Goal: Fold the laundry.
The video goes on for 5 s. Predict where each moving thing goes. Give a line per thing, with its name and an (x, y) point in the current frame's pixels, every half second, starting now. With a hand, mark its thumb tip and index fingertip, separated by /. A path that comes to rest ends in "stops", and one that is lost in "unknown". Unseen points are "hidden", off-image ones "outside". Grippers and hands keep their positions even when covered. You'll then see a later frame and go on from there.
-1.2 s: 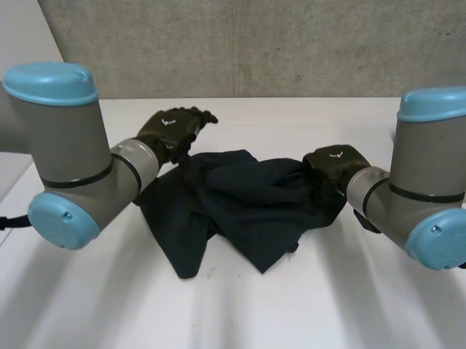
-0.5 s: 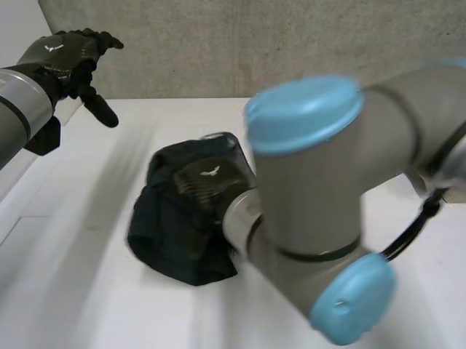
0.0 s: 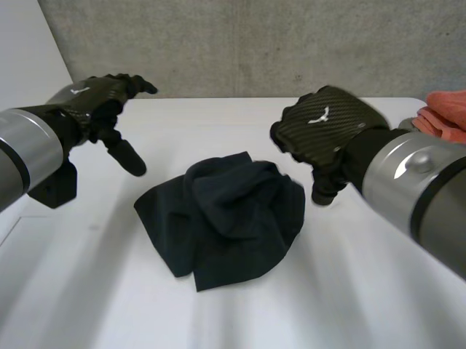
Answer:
black shorts: (224, 217) (226, 217) (232, 213) (232, 121) (226, 162) (223, 181) (225, 188) (228, 197) (232, 206) (234, 209) (236, 209)
left robot hand: (141, 172)/(156, 91) (225, 220)/(240, 138) (243, 206)/(256, 162) (164, 63)/(172, 47) (180, 84)/(190, 69) (176, 82)/(178, 19) (173, 112)/(177, 53) (174, 155)/(182, 116) (171, 194)/(186, 166) (159, 223)/(187, 175) (168, 247)/(184, 223)
right robot hand: (320, 201)/(281, 148) (340, 191)/(315, 124) (311, 194)/(298, 170) (371, 64)/(361, 54) (344, 85)/(339, 74) (326, 134)/(303, 78) (331, 163)/(306, 112) (339, 189)/(319, 157) (342, 212)/(327, 196) (332, 224)/(320, 205) (345, 223)/(331, 205)

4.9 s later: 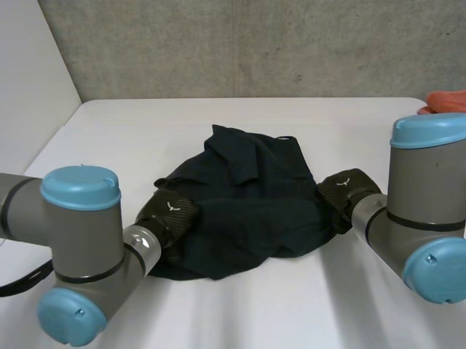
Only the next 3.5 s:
black shorts: (234, 209) (242, 209) (249, 98) (258, 96) (263, 201) (262, 223) (265, 222) (273, 240)
left robot hand: (177, 258)/(194, 234) (133, 202)/(146, 180) outside outside (148, 272)/(160, 255) (150, 265)/(189, 204) (169, 293)/(195, 258) (162, 313)/(185, 288)
right robot hand: (336, 226)/(323, 208) (383, 212)/(362, 194) outside outside (363, 278)/(344, 262) (367, 263)/(349, 244) (371, 258)/(352, 235) (392, 302)/(363, 281)

